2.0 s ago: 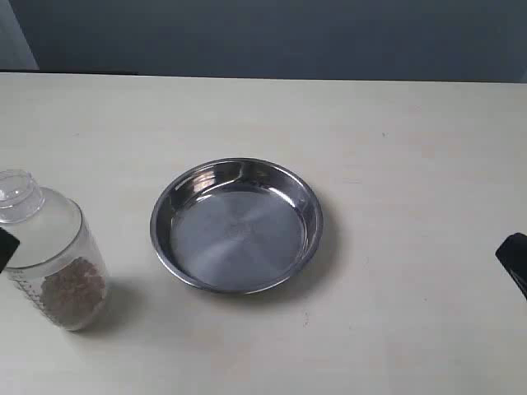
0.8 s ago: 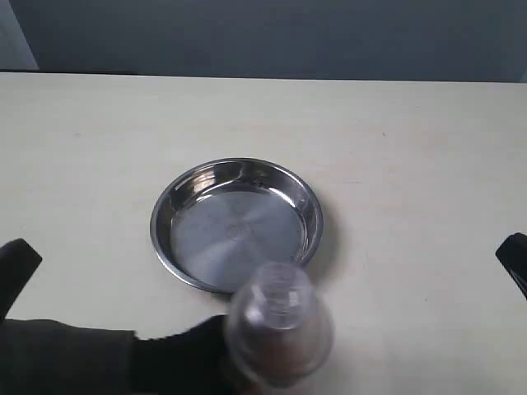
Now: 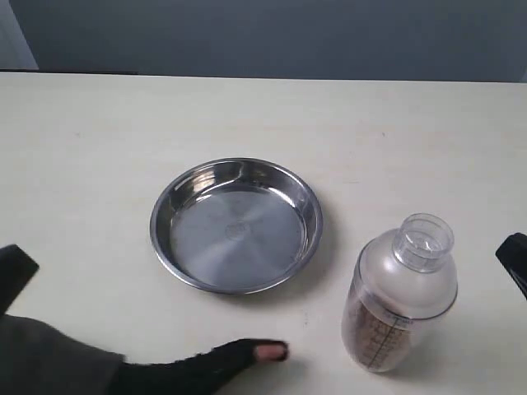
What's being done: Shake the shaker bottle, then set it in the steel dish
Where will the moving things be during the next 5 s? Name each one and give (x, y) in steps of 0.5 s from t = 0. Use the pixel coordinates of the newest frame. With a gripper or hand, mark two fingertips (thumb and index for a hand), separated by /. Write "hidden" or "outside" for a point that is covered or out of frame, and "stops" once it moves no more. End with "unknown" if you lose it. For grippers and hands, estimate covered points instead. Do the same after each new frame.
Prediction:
clear plastic shaker bottle: (399, 293) (399, 293) (399, 293) (399, 293) (399, 293) (399, 293) (399, 293) (413, 289) (411, 272) (414, 267) (416, 261)
black-gloved human hand: (282, 352)/(278, 344) (87, 393)/(108, 369) outside outside outside outside outside outside outside outside outside
robot's left gripper: outside/(36, 268) outside/(42, 138) (139, 40)/(188, 78) (279, 145)/(348, 205) (308, 236)/(383, 326) (318, 271)/(392, 347) (344, 295)/(411, 379) (364, 273)/(436, 346) (368, 269)/(447, 322) (371, 264)/(453, 309) (373, 259)/(454, 307)

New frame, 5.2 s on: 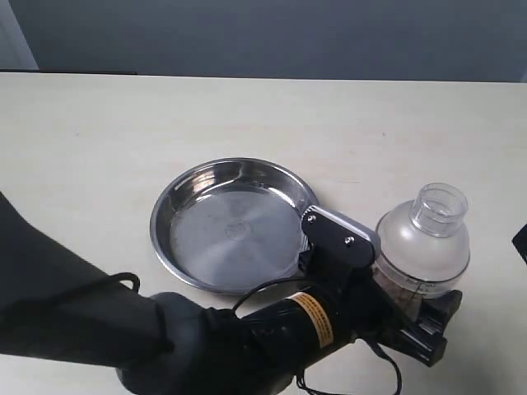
clear plastic shaker bottle: (417, 259) (419, 253) (420, 245) (411, 230) (292, 153) (298, 145) (238, 129) (229, 139) (223, 134) (254, 123) (253, 113)
robot's left gripper: (378, 251)/(462, 299) (382, 252)/(459, 294) (393, 261)/(466, 301) (368, 232)/(439, 279) (245, 159)/(318, 185) (257, 146)/(325, 176) (211, 152)/(274, 165) (214, 146)/(275, 161) (233, 142)/(292, 164) (234, 137)/(294, 159) (213, 152)/(273, 171)

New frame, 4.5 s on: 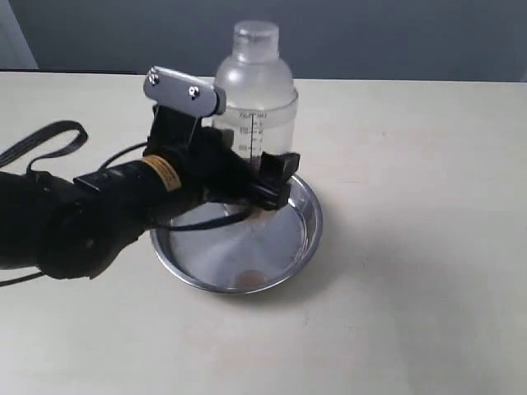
clear plastic shaker bottle: (254, 123) (253, 113) (252, 103) (252, 100) (254, 108) (246, 74) (238, 147) (247, 93) (220, 166) (234, 110) (247, 76)
robot's left gripper: (234, 137)/(294, 159) (213, 152)/(273, 171) (229, 116)/(290, 138) (234, 162)/(289, 182) (243, 93)/(306, 117) (221, 129)/(280, 147) (223, 152)/(281, 174) (233, 109)/(294, 133) (207, 170)/(263, 189) (236, 99)/(300, 126) (229, 104)/(291, 128)

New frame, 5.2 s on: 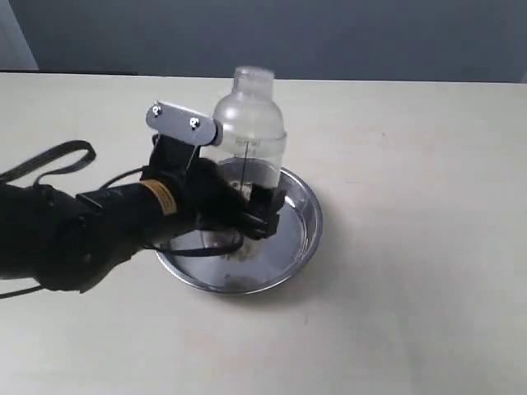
clear plastic shaker bottle: (245, 162) (275, 120) (260, 116) (228, 112) (232, 150) (246, 142) (237, 121) (234, 147) (248, 120) (256, 114) (238, 164)
robot's left gripper: (230, 160)/(288, 183) (267, 125)/(328, 151) (249, 134)/(306, 157) (229, 127)/(285, 144) (234, 129)/(293, 156) (237, 158)/(293, 179) (225, 175)/(280, 199) (231, 152)/(289, 175) (237, 129)/(297, 160) (231, 98)/(295, 128) (216, 136)/(274, 160)

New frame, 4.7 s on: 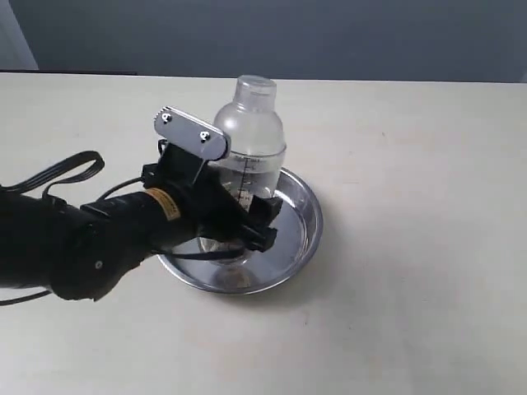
clear plastic shaker bottle: (243, 168) (235, 161) (230, 157) (236, 161) (241, 168) stops
robot's left gripper: (224, 168)/(280, 196) (213, 153)/(268, 173) (216, 159)/(270, 174) (219, 171)/(281, 187) (210, 177)/(276, 197) (164, 187)/(206, 203) (73, 149)/(74, 149) outside outside outside outside

